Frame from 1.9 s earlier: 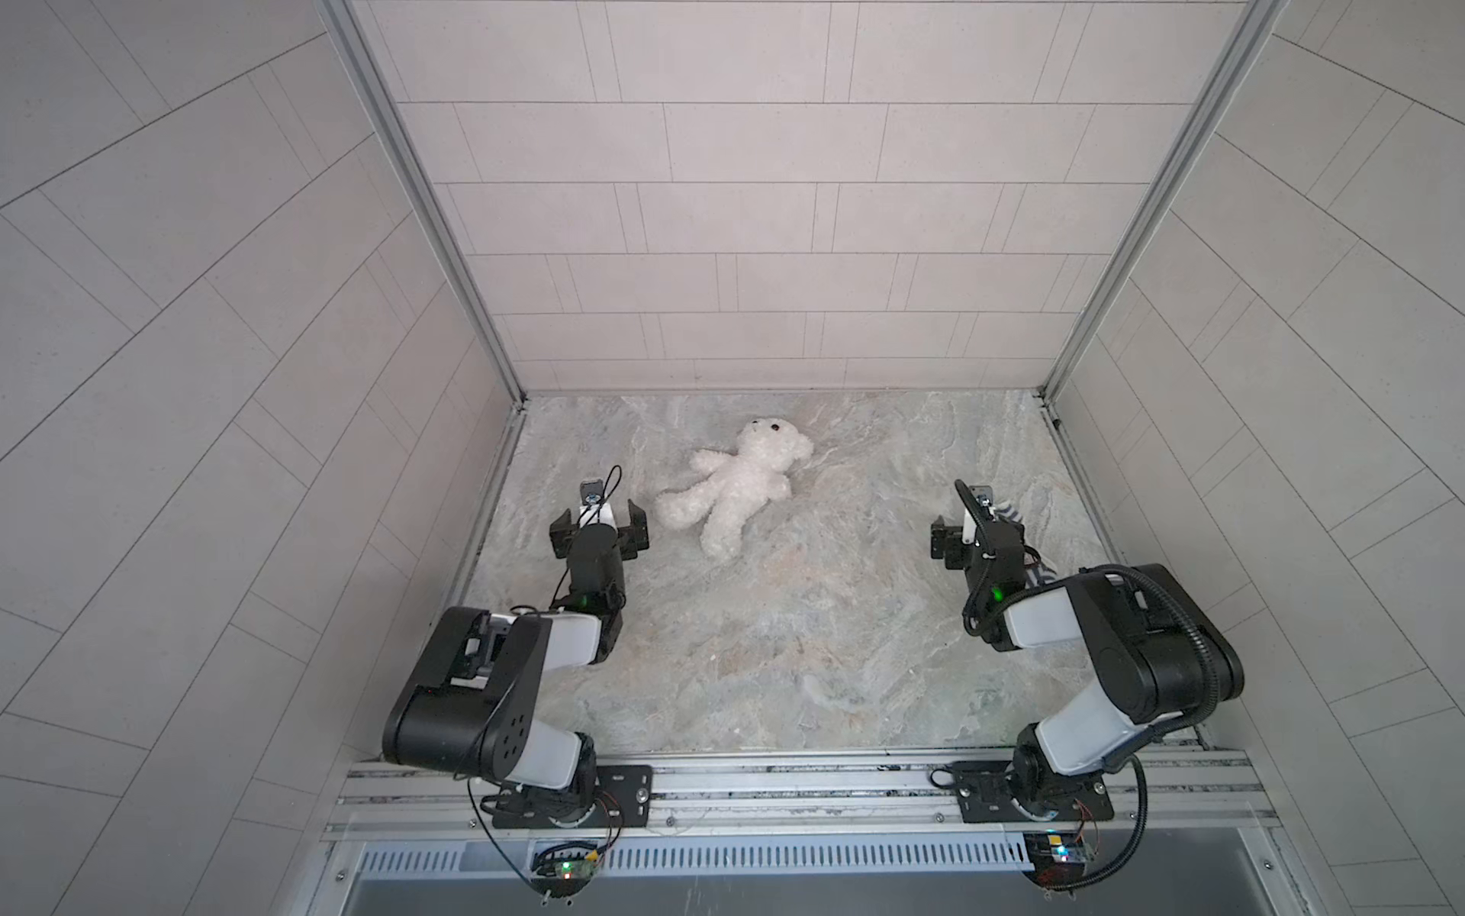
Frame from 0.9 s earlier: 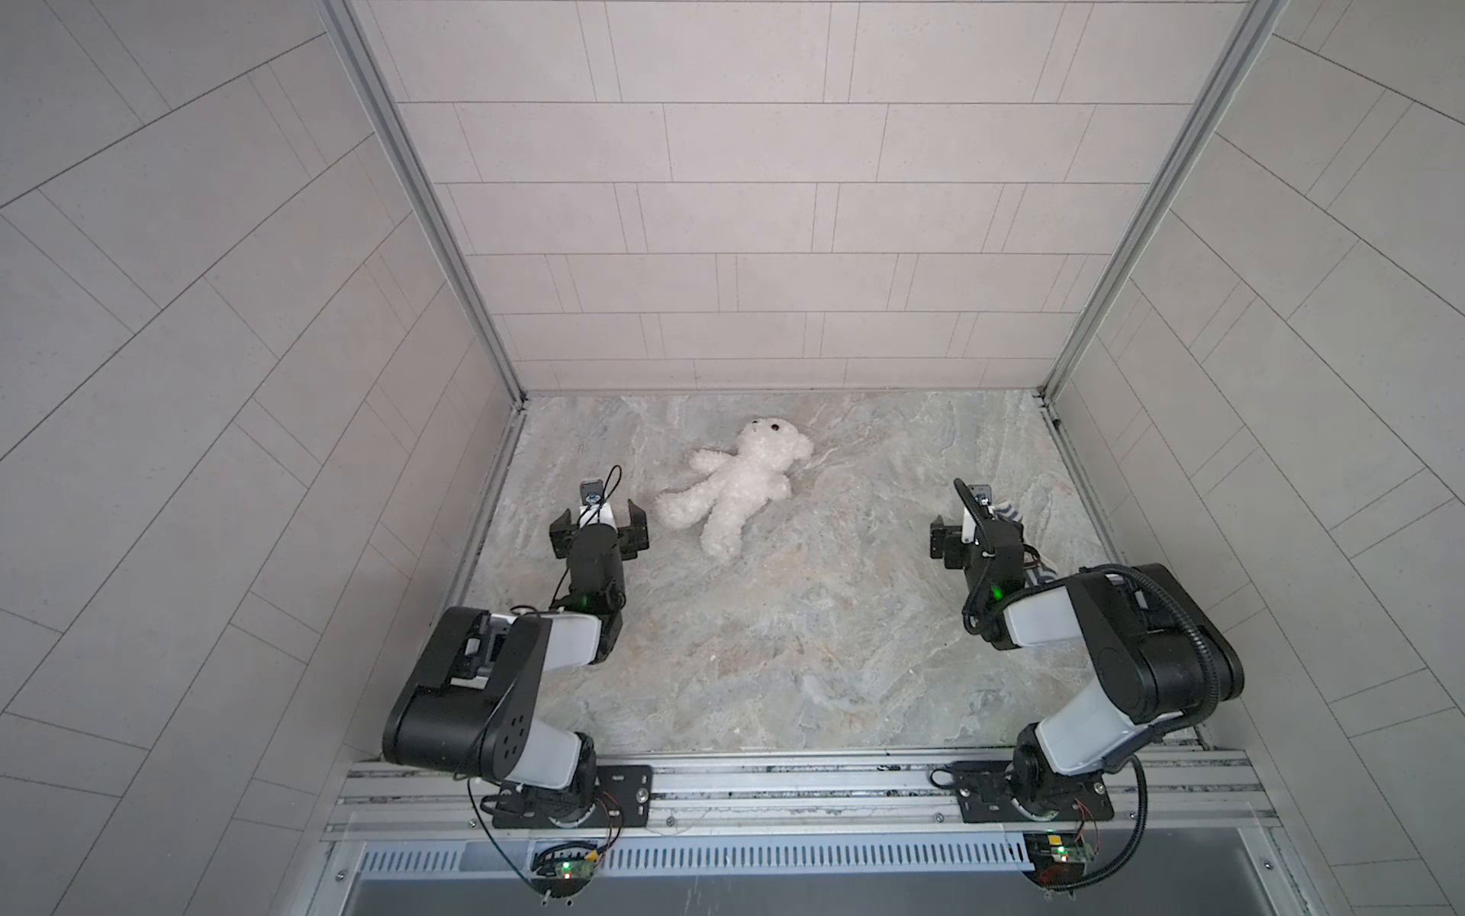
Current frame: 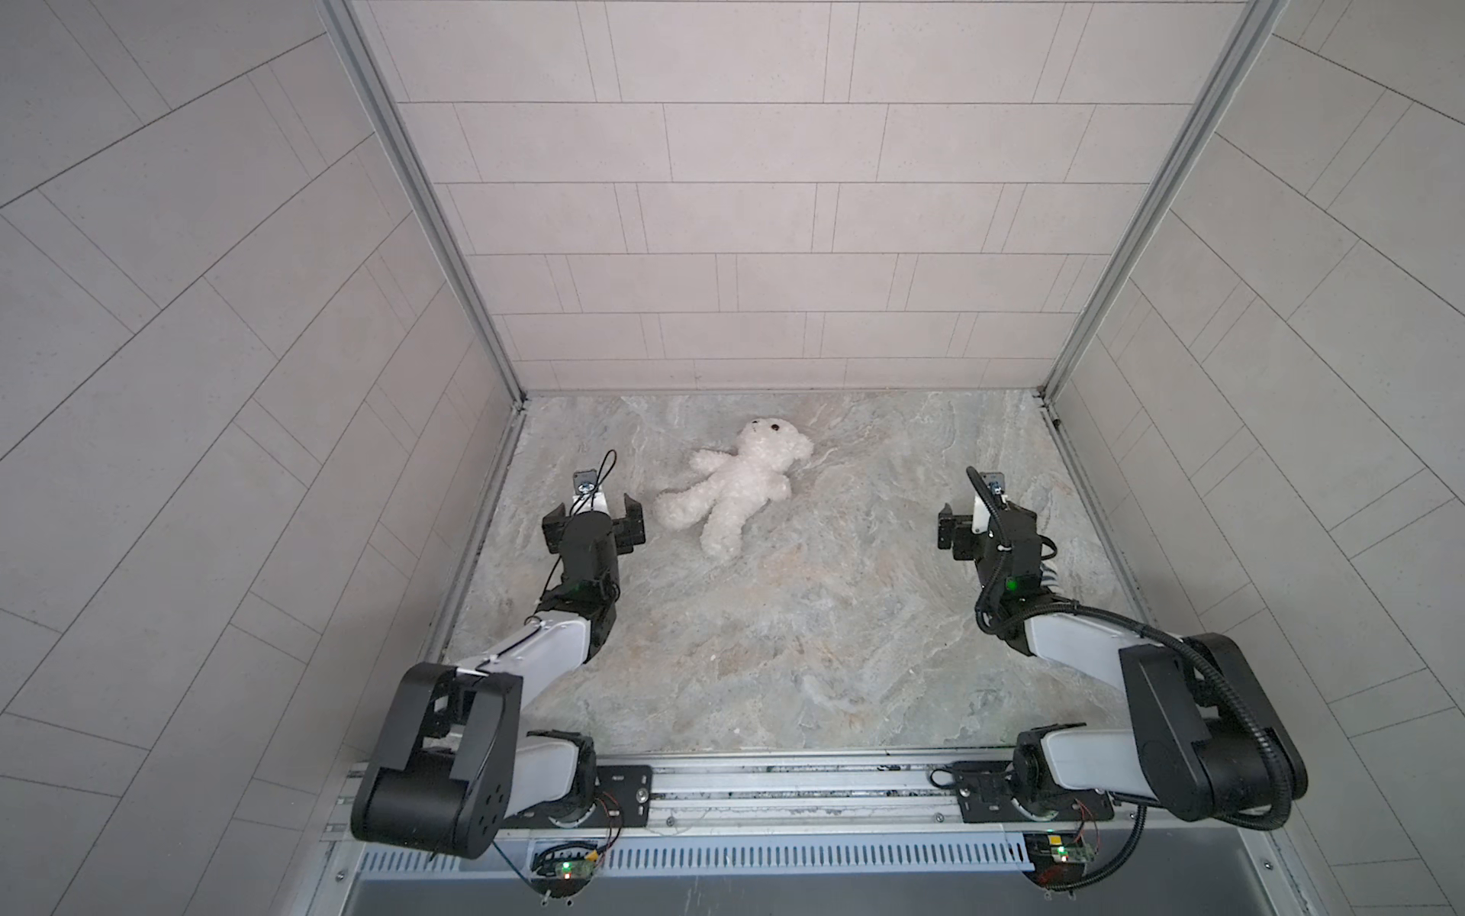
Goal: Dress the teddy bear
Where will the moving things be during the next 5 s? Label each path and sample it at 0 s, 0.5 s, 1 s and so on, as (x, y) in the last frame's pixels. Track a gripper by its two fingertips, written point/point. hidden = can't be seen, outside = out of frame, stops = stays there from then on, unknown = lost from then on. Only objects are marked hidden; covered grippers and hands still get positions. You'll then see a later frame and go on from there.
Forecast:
white teddy bear: (739, 483) (739, 483) (739, 483) (747, 508) (760, 550) (775, 595) (777, 607) (781, 612) stops
left gripper: (563, 511)/(630, 502) (627, 469)/(673, 472) (712, 474)/(753, 476) (733, 510)/(763, 520) (750, 551)/(776, 561) (766, 592)/(789, 601) (769, 603)/(791, 612) (771, 610)/(791, 620) (772, 622)/(788, 633) stops
right gripper: (948, 513)/(1010, 511) (941, 492)/(1005, 492) (884, 529)/(934, 520) (878, 550)/(926, 539) (885, 562)/(934, 552) (895, 573)/(945, 563) (910, 559)/(962, 551) (931, 539)/(982, 532) (947, 516)/(997, 511) (959, 520)/(996, 514) (972, 524)/(987, 520)

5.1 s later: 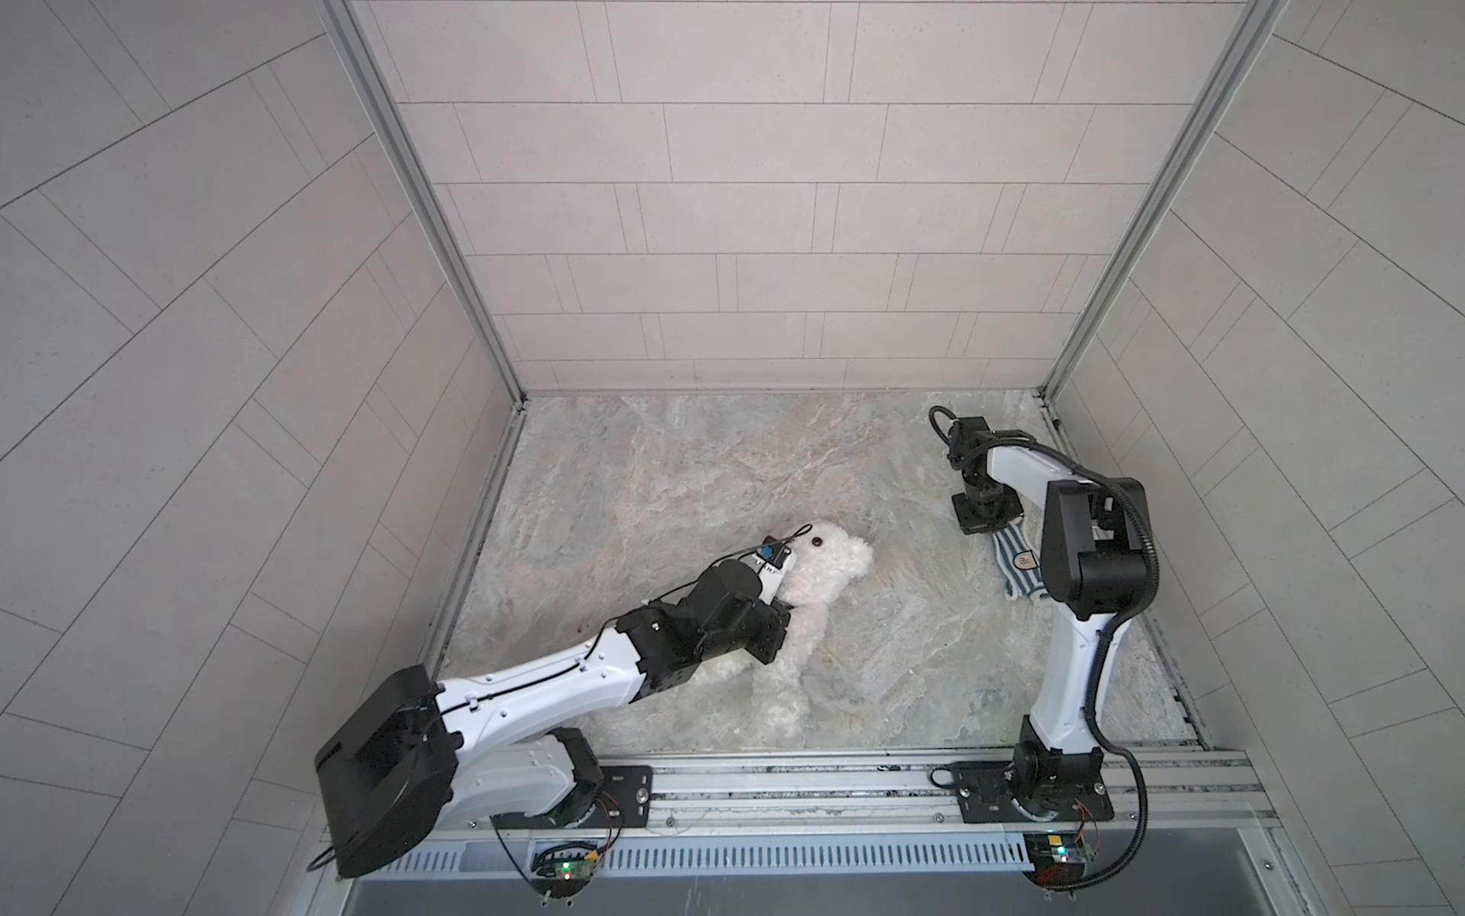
white teddy bear: (792, 616) (769, 631) (748, 645) (736, 640) (732, 641) (735, 641) (735, 639) (732, 645) (761, 668) (769, 663) (763, 645)
blue and white striped sweater: (1014, 550) (969, 556) (871, 561) (860, 561) (858, 563) (858, 564) (858, 565) (856, 562) (846, 570) (834, 569) (816, 546)
left gripper: (769, 623)/(785, 632) (750, 635)/(766, 644) (731, 650)/(748, 656) (718, 647)/(736, 654) (716, 648)/(734, 655) (717, 648)/(735, 655) (717, 646)/(735, 653) (716, 650)/(734, 657) (740, 673)/(756, 682) (753, 666)/(769, 675) (745, 654)/(761, 663)
right gripper: (975, 524)/(984, 522) (927, 536)/(936, 533) (836, 557)/(845, 554) (846, 567)/(857, 563) (844, 568)/(855, 564) (842, 570)/(853, 565) (840, 576)/(852, 572) (844, 572)/(856, 568) (840, 568)/(849, 563) (837, 570)/(846, 566) (826, 572)/(833, 565)

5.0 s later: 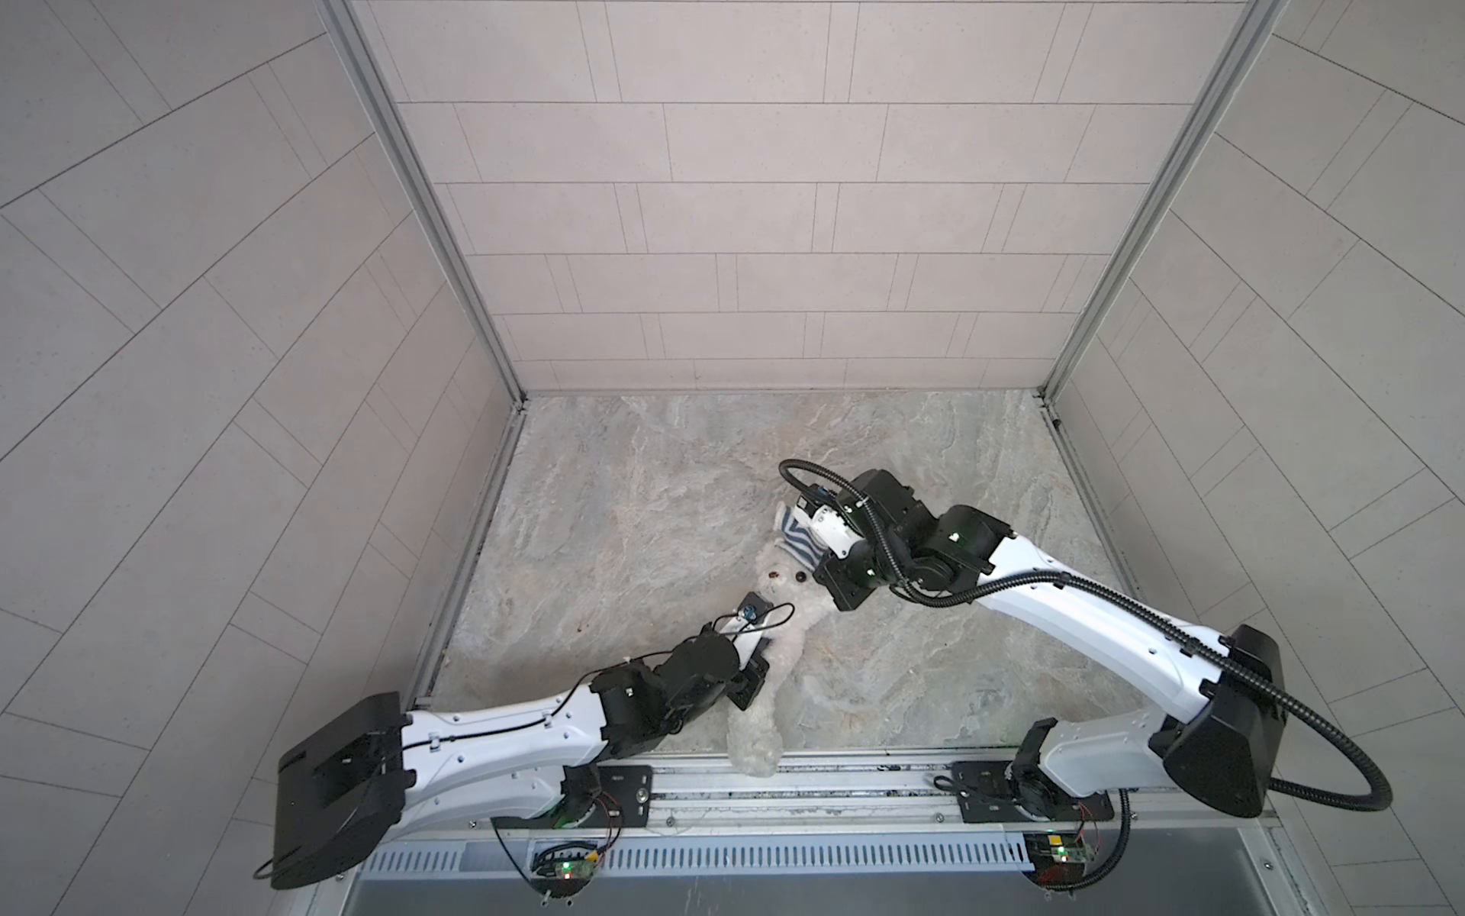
white teddy bear: (765, 646) (746, 632) (746, 632) (746, 625) (746, 614) (746, 605) stops
blue and white striped sweater: (817, 547) (799, 532) (783, 533) (774, 524) (776, 514) (786, 506) (795, 507) (798, 511) (810, 515) stops
left gripper: (746, 655)/(762, 664) (730, 641)/(748, 648) (730, 640)/(748, 646) (727, 627)/(748, 633) (726, 618)/(746, 622) stops
right gripper: (826, 572)/(833, 566) (815, 569)/(821, 562) (781, 573)/(788, 566) (770, 574)/(776, 567) (762, 575)/(767, 568) (770, 568)/(776, 559) (843, 495)/(858, 476) (802, 501)/(809, 492) (798, 510)/(803, 503) (805, 506)/(810, 499) (806, 500)/(810, 493)

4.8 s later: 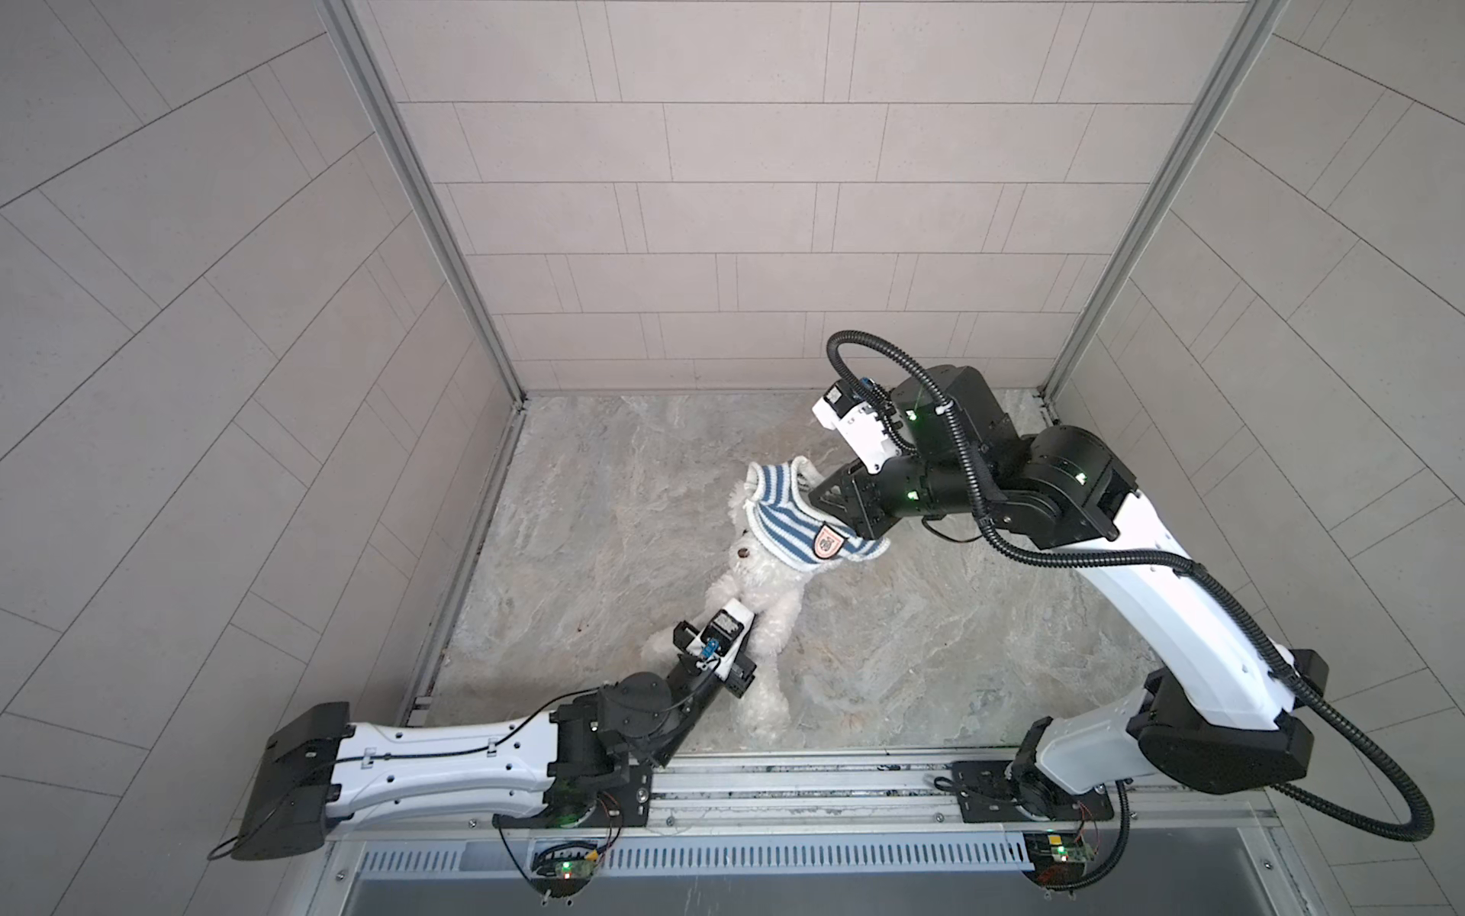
white teddy bear: (755, 605) (755, 605) (755, 607) (757, 611) (760, 614) (761, 612) (765, 610) (772, 604) (776, 601) stops
blue and white striped sweater: (810, 515) (810, 515) (806, 522) (807, 535) (813, 553) (817, 563) (821, 573) (824, 580) stops
left gripper: (735, 614)/(755, 621) (735, 614)/(755, 621) (737, 614)/(758, 621) (740, 618)/(761, 625) (742, 620)/(762, 627) (743, 619)/(764, 626) (745, 617)/(765, 624) (749, 613)/(768, 620) (759, 610)/(772, 618) (769, 607)/(775, 615) (775, 603)/(777, 612)
right gripper: (808, 502)/(813, 495) (802, 497)/(806, 490) (795, 508)/(799, 501) (796, 523)/(800, 516) (800, 541)/(804, 534) (804, 547)/(809, 541) (811, 556)/(816, 549) (820, 569)/(825, 562) (823, 574)/(827, 567) stops

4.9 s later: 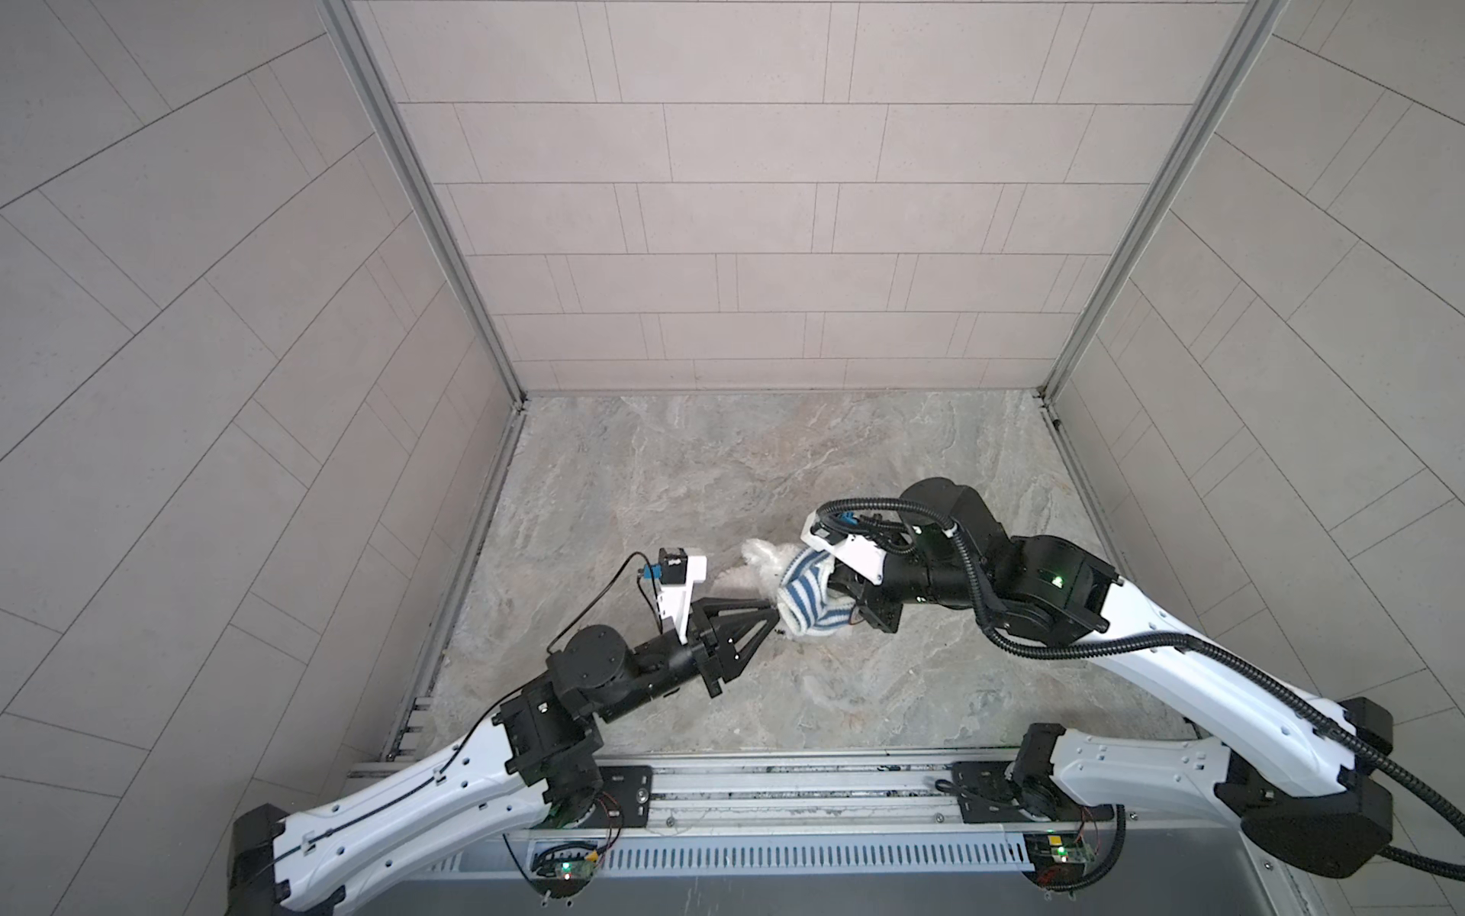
white teddy bear: (783, 595) (784, 595) (787, 598) (797, 611) (799, 611) (797, 608) (794, 610) stops
blue and white striped sweater: (822, 589) (818, 592) (814, 598) (807, 613) (807, 613) (805, 608) (801, 609) (806, 611) (811, 614) (809, 627) (808, 627)
left gripper: (776, 605)/(778, 614) (771, 598)/(772, 607) (762, 590)/(762, 600) (739, 577)/(739, 587) (755, 605)/(756, 613) (761, 618)/(766, 626) (751, 617)/(771, 637) (739, 613)/(776, 657) (757, 597)/(784, 643) (794, 596)/(808, 621) (794, 612)/(802, 624)
right gripper: (829, 582)/(831, 575) (825, 585)/(827, 579) (823, 593)/(825, 586) (828, 618)/(828, 609) (832, 614)/(832, 605) (827, 602)/(827, 593) (823, 603)/(823, 594) (829, 609)/(829, 600) (832, 608)/(832, 599) (826, 616)/(826, 607) (823, 616)/(823, 606)

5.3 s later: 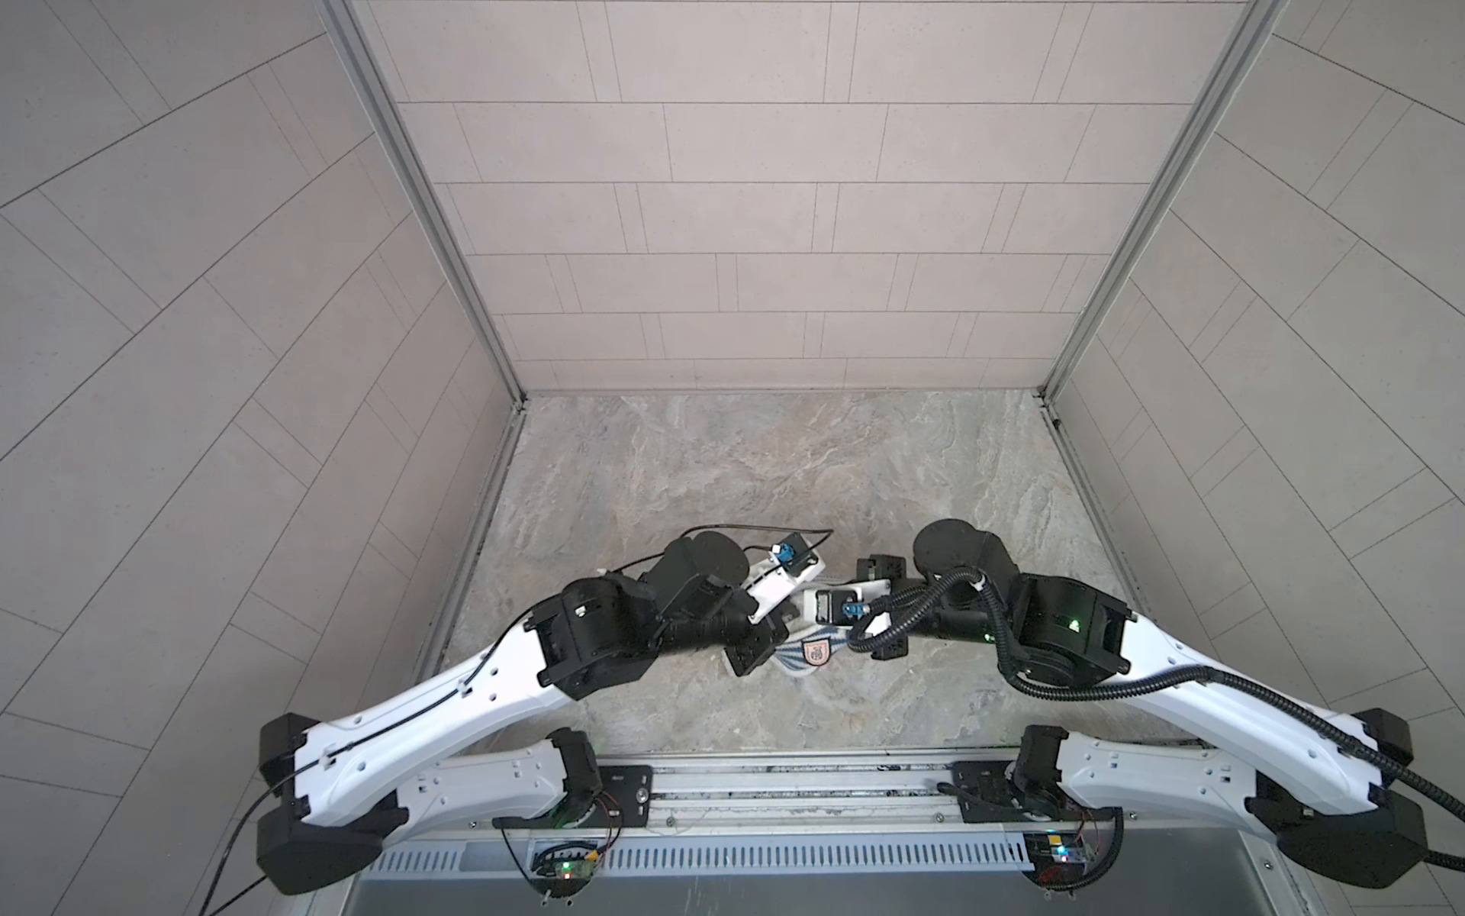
white teddy bear: (794, 618) (760, 600) (766, 598) (764, 599) (762, 600) (765, 599) (765, 602) (765, 601) (762, 600) stops
blue and white striped sweater: (803, 625) (767, 579) (775, 584) (771, 586) (770, 586) (774, 594) (777, 605) (777, 609) stops
left gripper: (783, 614)/(790, 623) (744, 577)/(748, 584) (755, 580)/(759, 587) (754, 582)/(757, 588) (751, 585)/(755, 589) (748, 597)/(753, 602) (751, 610)/(756, 615) (758, 615)/(763, 619) (760, 622)/(765, 627) (764, 631)/(769, 638) (760, 632)/(765, 639)
right gripper: (817, 616)/(817, 605) (865, 595)/(888, 547) (813, 590)/(829, 568) (807, 586)/(823, 566) (815, 580)/(821, 569) (835, 569)/(837, 563) (832, 576)/(834, 569) (822, 574)/(825, 567) (817, 574)/(820, 567) (821, 578)/(824, 571) (817, 589)/(820, 582)

